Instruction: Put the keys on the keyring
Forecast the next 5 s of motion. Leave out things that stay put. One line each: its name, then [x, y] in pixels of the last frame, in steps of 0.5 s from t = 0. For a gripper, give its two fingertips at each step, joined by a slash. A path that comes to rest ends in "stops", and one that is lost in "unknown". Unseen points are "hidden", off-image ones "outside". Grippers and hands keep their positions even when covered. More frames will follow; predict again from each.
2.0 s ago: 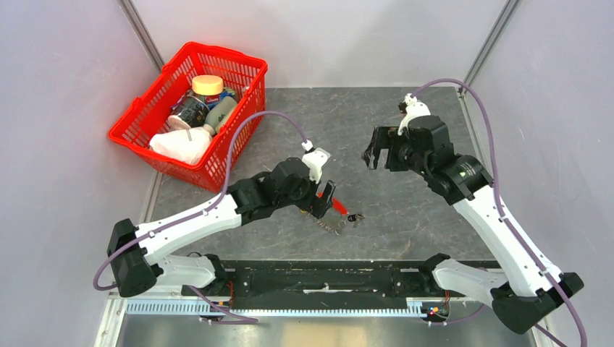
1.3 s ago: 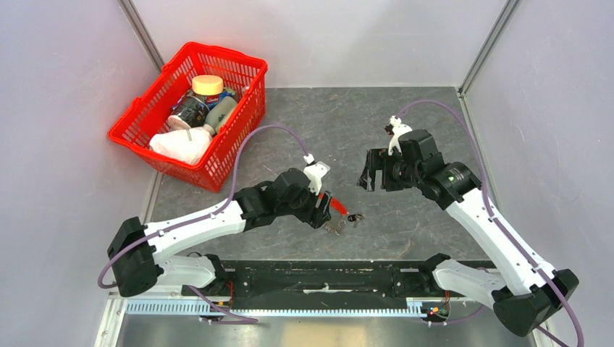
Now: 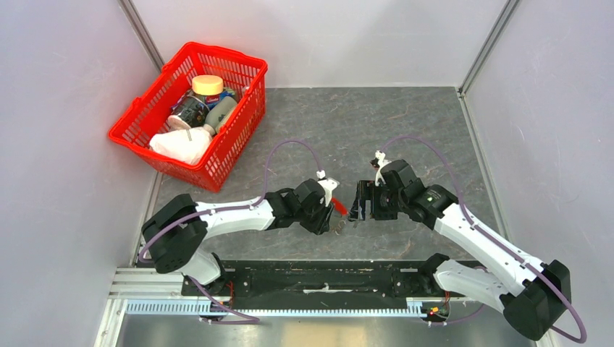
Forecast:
metal keyring holder with red handle: [330, 214] [330, 214] [330, 214] [330, 214] [330, 214] [333, 215] [338, 221] [339, 232] [340, 239] [340, 247] [336, 249]
robot's left gripper: [322, 225]/[328, 228] [326, 225]/[329, 228] [328, 225]/[330, 226] [327, 224]/[329, 225] [328, 225]/[328, 225] [330, 226]/[330, 226] [333, 222]/[333, 222] [331, 222]/[331, 222] [333, 227]/[333, 227] [334, 233]/[334, 233] [330, 234]/[330, 234]
robot's right gripper: [349, 216]/[369, 215] [350, 217]/[369, 217] [350, 217]/[369, 217] [349, 217]/[369, 217] [349, 217]/[368, 217] [349, 218]/[368, 218] [350, 219]/[369, 218] [351, 216]/[368, 209] [346, 222]/[354, 213] [337, 233]/[341, 225] [352, 211]/[363, 204]

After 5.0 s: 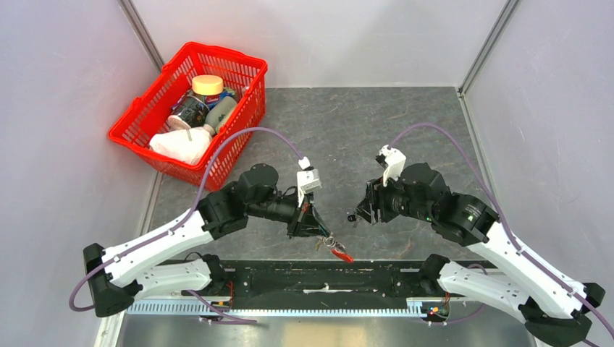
metal keyring holder with red handle: [336, 249] [330, 252] [324, 256] [322, 257] [321, 257] [320, 257] [320, 257] [323, 256] [329, 252] [334, 251] [335, 250]
key with black tag: [355, 219] [355, 219] [355, 219] [355, 219] [355, 219] [355, 218] [356, 213] [359, 207] [362, 217] [348, 234] [339, 242]
robot's left gripper: [330, 234]/[330, 234] [323, 236]/[323, 236] [316, 239]/[316, 239] [315, 240]/[315, 240] [314, 240]/[314, 240] [313, 241]/[313, 241] [313, 241]/[313, 241] [315, 240]/[315, 240] [322, 235]/[322, 235] [327, 235]/[327, 235] [328, 233]/[328, 233]
robot's right gripper: [353, 210]/[365, 203] [365, 215]/[375, 214] [363, 215]/[370, 214] [364, 216]/[369, 215] [363, 216]/[365, 215] [363, 215]/[364, 215] [365, 212]/[365, 212] [364, 199]/[364, 199] [363, 213]/[363, 213] [347, 228]/[347, 228] [338, 237]/[338, 237]

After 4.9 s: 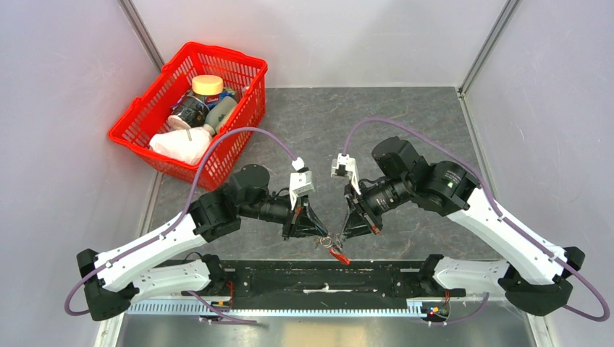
metal keyring holder with red handle: [335, 250] [333, 249] [333, 248] [332, 247] [332, 246] [333, 246] [334, 253] [342, 278] stops
key with black tag: [340, 243] [337, 240] [337, 240] [337, 239] [337, 238] [335, 237] [333, 237] [332, 238] [342, 227] [362, 210] [369, 208]
robot's right gripper: [339, 237]/[339, 237] [334, 235]/[334, 235] [337, 235]/[337, 235] [332, 235]/[332, 235] [330, 232]/[330, 232] [331, 232]/[331, 232] [332, 234]/[332, 234] [332, 235]/[332, 235] [343, 223]/[343, 223] [365, 208]/[365, 208] [367, 202]/[379, 204]

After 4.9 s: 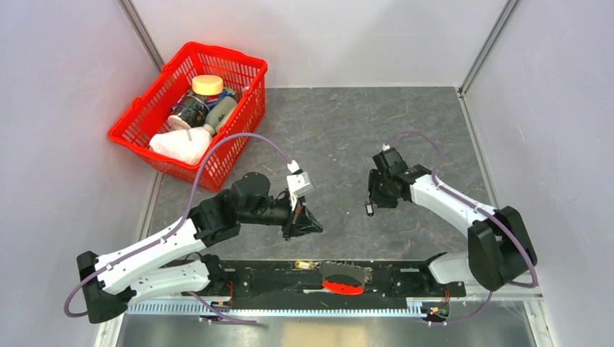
metal keyring holder with red handle: [342, 278] [342, 278] [342, 278] [342, 278] [342, 278] [343, 278] [344, 278] [346, 277] [339, 271] [324, 257] [330, 260]
robot's right gripper: [367, 203]/[379, 205] [366, 214]/[378, 215] [359, 259]/[370, 257] [364, 260]/[375, 258] [362, 268]/[373, 266] [364, 269]/[371, 267] [369, 269]/[371, 268] [373, 269]/[373, 269] [348, 250]/[348, 250] [333, 240]/[333, 240] [323, 236]/[323, 236]

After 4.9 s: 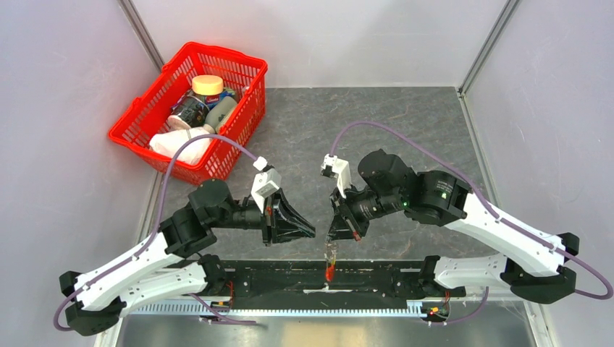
metal keyring holder with red handle: [330, 261] [328, 256] [320, 253] [319, 250] [327, 249] [323, 250] [320, 252] [320, 254] [317, 247] [314, 240] [314, 239]
robot's left gripper: [316, 231]/[316, 232] [319, 228]/[318, 236] [322, 226]/[321, 233] [324, 229]/[323, 234] [325, 233]/[325, 233] [322, 232]/[322, 232] [323, 233]/[323, 233] [322, 233]/[322, 233] [317, 226]/[317, 226] [311, 218]/[311, 218] [310, 218]/[310, 218]
robot's right gripper: [325, 238]/[325, 238] [321, 229]/[321, 229] [321, 229]/[321, 229] [321, 228]/[321, 228] [323, 228]/[323, 228] [320, 226]/[320, 226] [322, 223]/[323, 218] [329, 207]/[334, 199] [348, 193]/[359, 191] [356, 193]/[367, 193] [357, 198]/[369, 198]

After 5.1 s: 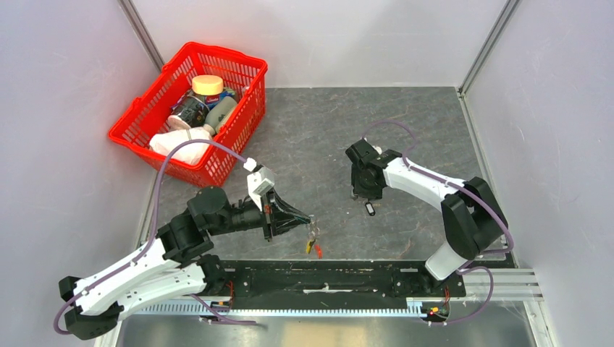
robot's right gripper: [357, 198]/[369, 198] [358, 199]/[370, 200] [359, 198]/[371, 198] [363, 189]/[375, 188] [359, 191]/[372, 184] [366, 202]/[373, 190] [369, 207]/[372, 196] [367, 207]/[370, 197] [365, 208]/[367, 199] stops

